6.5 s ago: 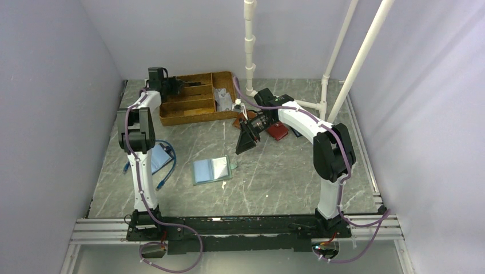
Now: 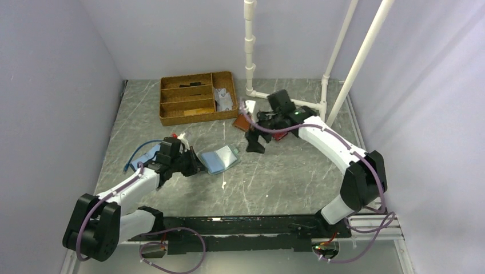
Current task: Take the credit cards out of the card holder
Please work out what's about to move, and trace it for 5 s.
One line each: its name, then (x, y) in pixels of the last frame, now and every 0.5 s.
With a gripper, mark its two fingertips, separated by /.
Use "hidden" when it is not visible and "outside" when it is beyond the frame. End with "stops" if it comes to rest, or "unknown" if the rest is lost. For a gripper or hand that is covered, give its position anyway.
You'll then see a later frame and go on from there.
left gripper: (203, 170)/(205, 167) (183, 155)/(187, 152) (170, 140)/(175, 135) (168, 127)/(178, 118) (173, 143)/(183, 131) (174, 147)/(185, 134) stops
right gripper: (247, 151)/(264, 152) (254, 151)/(272, 154) (260, 149)/(280, 154) (274, 141)/(294, 151) (294, 125)/(315, 143) (301, 123)/(319, 138) (303, 122)/(320, 137) stops

